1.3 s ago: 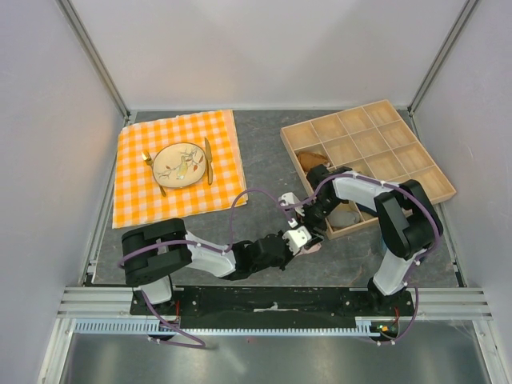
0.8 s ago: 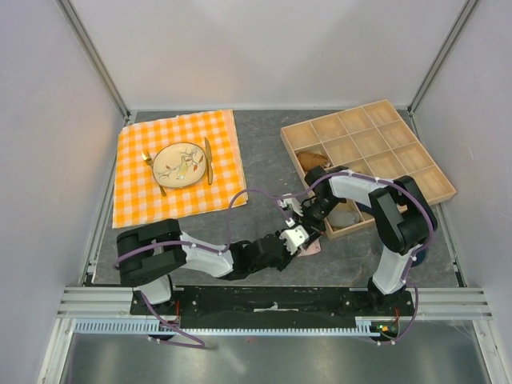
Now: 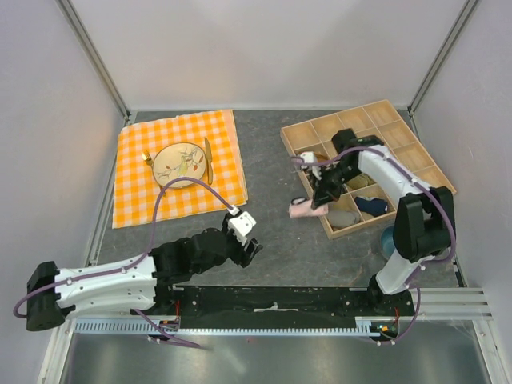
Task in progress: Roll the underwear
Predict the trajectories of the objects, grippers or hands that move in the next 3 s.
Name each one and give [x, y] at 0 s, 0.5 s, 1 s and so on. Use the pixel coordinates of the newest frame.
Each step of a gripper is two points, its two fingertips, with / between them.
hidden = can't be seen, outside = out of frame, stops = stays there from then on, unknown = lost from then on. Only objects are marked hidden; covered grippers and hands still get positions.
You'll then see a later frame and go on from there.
pink underwear: [307, 208] [341, 151] stops
robot's left gripper: [248, 229]/[262, 245] [229, 215]/[248, 235] [222, 216]/[241, 235] [222, 216]/[242, 236] [190, 193]/[217, 207] [181, 178]/[207, 183] [186, 185]/[211, 192]
robot's right gripper: [313, 204]/[313, 204] [346, 150]/[346, 150] [345, 152]/[345, 152] [344, 155]/[353, 146] [357, 131]/[378, 111] [378, 136]/[412, 131] [377, 154]/[408, 156]

